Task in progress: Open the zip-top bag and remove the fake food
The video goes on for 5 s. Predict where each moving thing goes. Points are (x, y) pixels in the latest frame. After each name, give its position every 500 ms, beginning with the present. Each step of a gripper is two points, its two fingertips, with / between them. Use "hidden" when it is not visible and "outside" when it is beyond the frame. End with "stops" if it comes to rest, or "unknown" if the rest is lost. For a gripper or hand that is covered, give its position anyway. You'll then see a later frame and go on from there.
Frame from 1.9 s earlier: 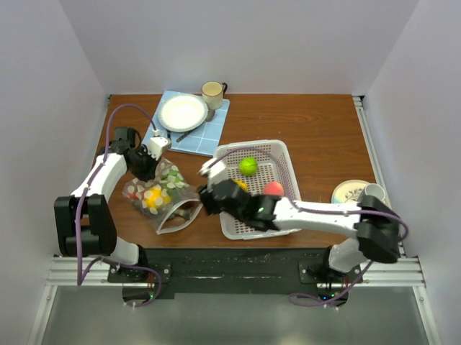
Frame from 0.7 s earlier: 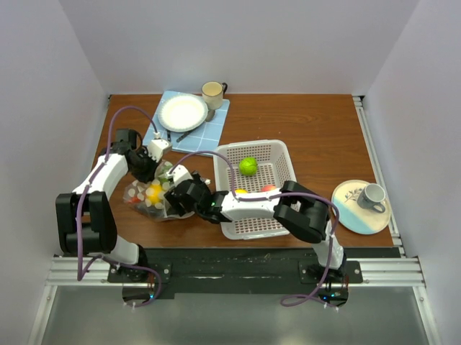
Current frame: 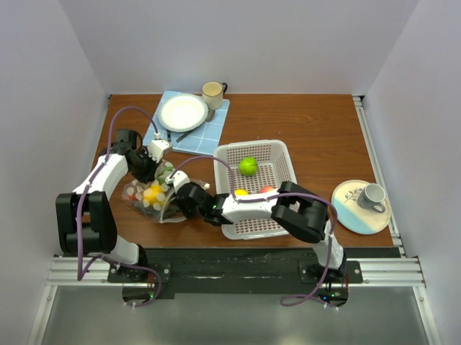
dark purple plum: hidden hidden hidden hidden (177, 193) (175, 194) hidden hidden hidden hidden (208, 179)
yellow pear: (153, 194) (153, 194) (153, 194) (152, 193) (155, 193) (155, 193) (156, 195) (159, 194) (160, 194) (165, 195) (177, 197)
green ball with dark stripes: (166, 175) (166, 175) (166, 175) (166, 175) (168, 175) (168, 175) (169, 179) (171, 182) (171, 184) (172, 183) (173, 179)
robot's right gripper: (180, 206)/(183, 203) (175, 204)/(183, 195) (177, 199)/(188, 188) (177, 197)/(181, 194) (188, 190)/(189, 189) (182, 206)/(187, 200) (172, 209)/(182, 191) (169, 192)/(180, 178) (178, 203)/(188, 189) (180, 201)/(189, 189) (216, 183)/(229, 174)

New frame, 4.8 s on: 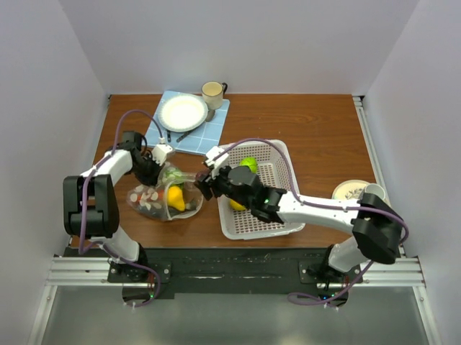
round yellow lemon: (239, 201) (239, 202) (240, 204) (240, 206) (242, 206) (244, 205) (245, 205) hidden (246, 206) stops
dark purple plum: (203, 178) (218, 182) (232, 186) (245, 190) (246, 190) (248, 189) (249, 189) (250, 189) hidden (271, 172) (272, 172)
yellow pear: (175, 198) (182, 197) (189, 197) (194, 196) (190, 196) (184, 196) (182, 196) (200, 189) (227, 182) (237, 181) (237, 181)
robot's left gripper: (156, 184)/(156, 184) (154, 178)/(154, 178) (161, 166)/(161, 166) (157, 187)/(157, 187) stops
robot's right gripper: (196, 182)/(208, 170) (231, 184)/(249, 176) (216, 194)/(239, 180) (188, 228)/(202, 213) (183, 216)/(197, 204) (185, 204)/(197, 195) (183, 208)/(192, 202) (201, 205)/(208, 200) (237, 193)/(255, 186) (216, 205)/(228, 195) (184, 219)/(193, 209)

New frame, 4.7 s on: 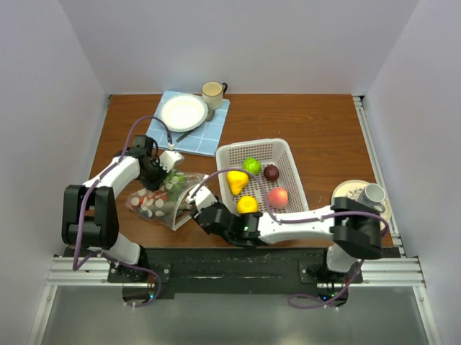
grey toy fish: (167, 208) (164, 209) (160, 210) (157, 211) (158, 213) (163, 217) (165, 215) (160, 214) (162, 211) (170, 205) (217, 195)
orange carrot with green leaves: (151, 199) (151, 199) (150, 197) (149, 196) (149, 198) (150, 204) (151, 204) (150, 199) (150, 197) (151, 196) (160, 198)
robot's right gripper: (202, 216)/(211, 207) (178, 215)/(187, 204) (170, 213)/(180, 202) (161, 230)/(170, 213) (166, 227)/(170, 219) (181, 224)/(182, 222) (180, 228)/(187, 214) (170, 224)/(179, 210) (176, 221)/(177, 219) (179, 209)/(180, 207) (239, 202)/(241, 200)

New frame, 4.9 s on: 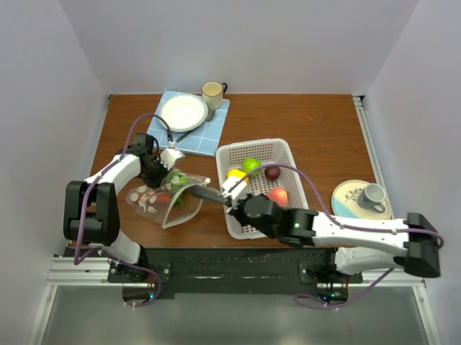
clear polka-dot zip-top bag: (166, 198) (167, 198) (167, 198) (166, 197) (165, 196) (165, 197) (168, 198) (168, 201) (169, 201) (167, 188) (168, 197)
grey toy fish: (213, 196) (245, 190) (259, 193) (259, 193) (259, 193) (259, 193) (259, 193) (259, 193) (259, 195) stops
orange carrot with green leaves: (161, 198) (159, 197) (158, 197) (158, 197) (158, 197) (162, 198) (172, 202) (183, 194) (250, 170) (259, 178) (262, 183)
green ball with dark stripes: (177, 184) (178, 185) (178, 185) hidden (177, 183) (177, 183) (178, 186) (180, 187) (181, 189) (179, 193) (195, 235)
robot's left gripper: (158, 186)/(158, 186) (159, 186)/(159, 186) (159, 186)/(159, 186) (160, 187)/(160, 187) (159, 186)/(159, 186) (160, 187)/(160, 187) (160, 188)/(160, 188) (160, 188)/(160, 188) (160, 188)/(160, 188) (161, 161)/(161, 161) (162, 179)/(162, 179)
robot's right gripper: (228, 203)/(229, 202) (261, 196)/(274, 190) (209, 202)/(228, 186) (175, 211)/(190, 193) (165, 203)/(180, 188) (172, 203)/(180, 196) (186, 200)/(186, 200) (201, 195)/(201, 195) (266, 184)/(266, 184) (259, 192)/(286, 189) (220, 216)/(241, 203)

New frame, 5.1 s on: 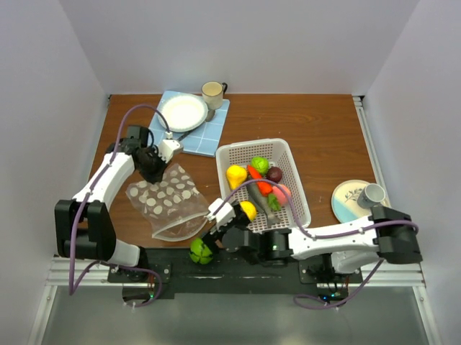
white perforated plastic basket: (263, 188) (264, 187) (268, 185) (271, 184) (271, 184) (271, 180) (272, 175) stops
round yellow lemon: (246, 211) (247, 211) (253, 210) (258, 209) (258, 209) (260, 206) (263, 202) stops
bumpy light green fruit: (259, 165) (260, 165) (260, 163) (261, 162) (261, 162) (262, 159) (263, 154) (263, 154) (263, 154) (263, 154) hidden
pink peach: (281, 194) (282, 193) (285, 189) (287, 186) (287, 186) (287, 182) (288, 178) (288, 179) (288, 179) (288, 179) hidden
dark purple plum: (274, 174) (274, 173) (276, 170) (277, 168) (277, 168) (278, 166) (279, 163) (280, 163) (280, 163) (280, 163) hidden
yellow pear: (236, 177) (237, 177) (239, 177) (241, 177) (241, 177) (241, 173) (243, 167) stops
grey toy fish: (261, 199) (262, 198) (266, 196) (268, 195) (268, 195) (268, 191) (269, 186) stops
orange carrot with green leaves: (262, 184) (263, 183) (266, 180) (267, 179) (267, 179) (268, 177) stops
green ball with dark stripes: (202, 251) hidden hidden (249, 247) (239, 250) (230, 246) (215, 234) hidden hidden hidden hidden
robot's right gripper: (205, 232)/(225, 212) (197, 258)/(210, 234) (214, 257)/(227, 233) (225, 254)/(242, 231) (237, 268)/(257, 247) (237, 263)/(256, 245) (213, 257)/(230, 237) (202, 245)/(219, 226) (196, 240)/(212, 223) (203, 218)/(219, 201) (242, 156)/(263, 149)

